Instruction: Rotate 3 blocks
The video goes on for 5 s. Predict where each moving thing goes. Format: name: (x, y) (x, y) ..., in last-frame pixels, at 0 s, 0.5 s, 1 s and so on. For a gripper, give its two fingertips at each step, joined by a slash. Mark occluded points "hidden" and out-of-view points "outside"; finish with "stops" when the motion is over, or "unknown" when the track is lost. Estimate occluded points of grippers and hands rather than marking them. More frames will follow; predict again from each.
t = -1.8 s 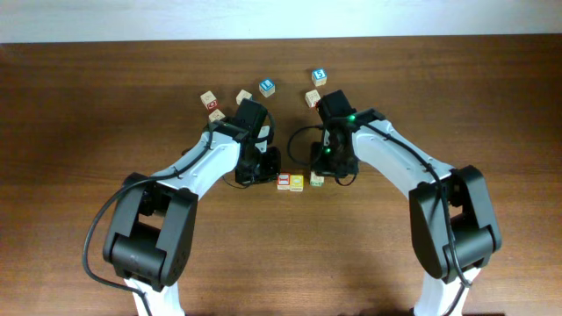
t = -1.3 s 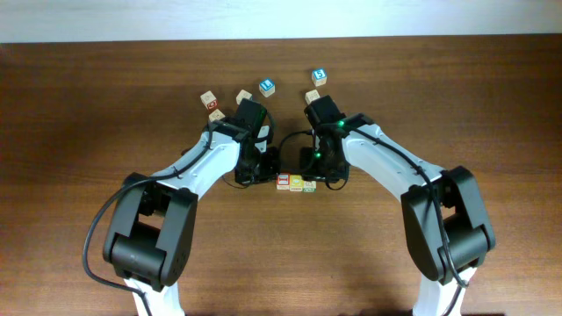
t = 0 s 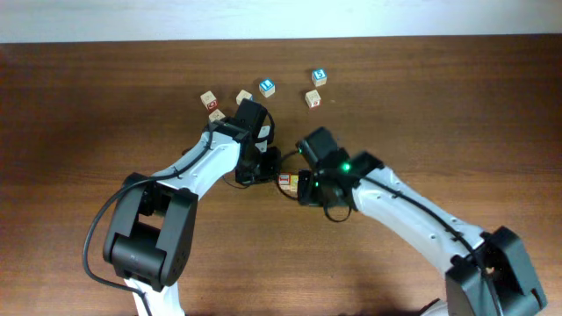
robot's right gripper: (310, 195)/(312, 195) (306, 199)/(306, 199) (301, 198)/(305, 199) (302, 196)/(310, 199) (299, 192)/(307, 194) (298, 190)/(305, 191) (297, 194)/(303, 195) (297, 162)/(307, 161) (298, 166)/(308, 165) stops

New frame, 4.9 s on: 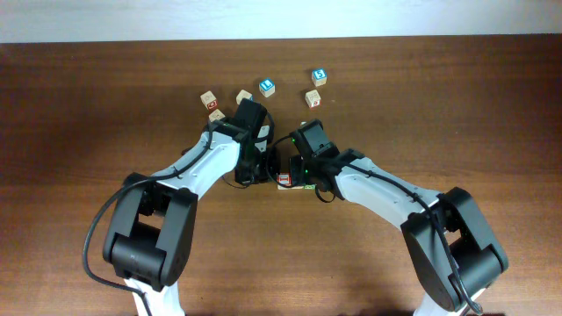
robot's right gripper: (298, 168)/(307, 167) (304, 146)/(318, 145) (321, 196)/(333, 197) (314, 194)/(325, 196) (312, 189)/(322, 190) (310, 189)/(320, 190) (328, 163)/(336, 164) (317, 157)/(324, 156) (312, 164)/(319, 163) (311, 167)/(318, 165) (311, 168)/(318, 167)

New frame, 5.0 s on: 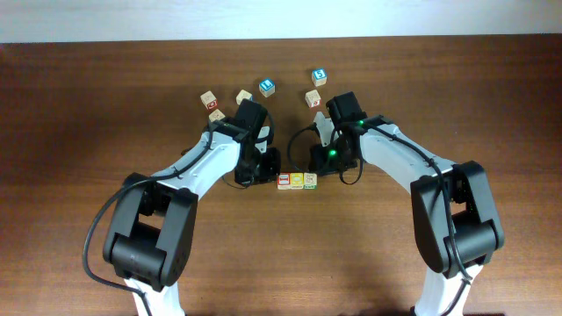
robot's right gripper: (311, 168)/(318, 167) (331, 159)/(337, 160) (317, 178)/(323, 179) (317, 177)/(323, 177) (323, 174)/(323, 174) (320, 172)/(320, 172) (320, 176)/(320, 176) (314, 176)/(314, 176) (312, 176)/(312, 176) (310, 177)/(311, 177) (308, 180)/(308, 180)

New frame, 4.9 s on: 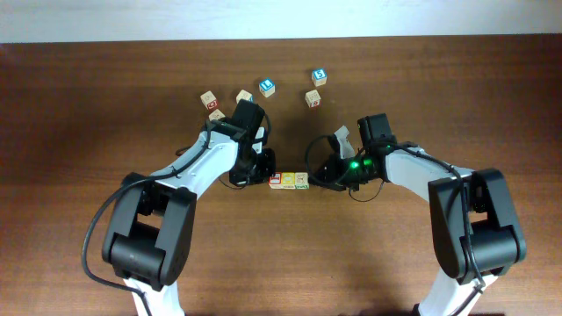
yellow letter block: (288, 181) (281, 179) (277, 176) (275, 177) (275, 179) stops
green letter block: (301, 181) (295, 178) (289, 172) (284, 173) (277, 174) stops
robot's left gripper: (269, 179)/(269, 179) (263, 178)/(263, 178) (259, 180)/(259, 180) (259, 180)/(259, 180) (271, 180)/(271, 180) (253, 172)/(253, 172) (241, 161)/(241, 161) (241, 161)/(241, 161) (224, 141)/(224, 141) (147, 122)/(176, 125) (120, 124)/(176, 131)
robot's right gripper: (309, 180)/(310, 180) (303, 178)/(303, 178) (294, 171)/(294, 171) (292, 172)/(292, 172) (276, 179)/(276, 179) (276, 179)/(276, 179) (280, 173)/(280, 173) (279, 171)/(281, 172) (283, 143)/(298, 143) (383, 156)/(427, 148) (440, 215)/(506, 206)

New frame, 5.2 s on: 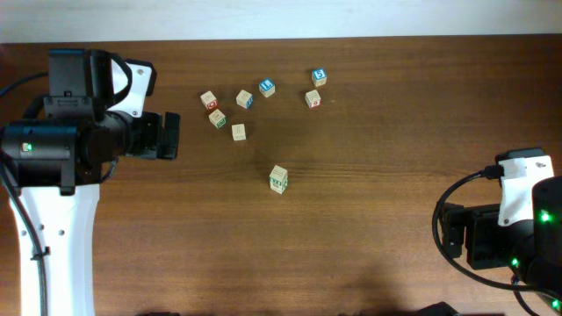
robot's left gripper: (120, 124)/(175, 131) (119, 124)/(175, 131) (119, 124)/(175, 131) (119, 124)/(175, 131) (119, 124)/(175, 131) (108, 110)/(168, 123) (145, 173)/(196, 188) (161, 191)/(206, 206) stops
robot's right gripper: (441, 215)/(506, 206) (428, 168)/(491, 153) (376, 202)/(421, 183) (371, 208)/(414, 189) stops

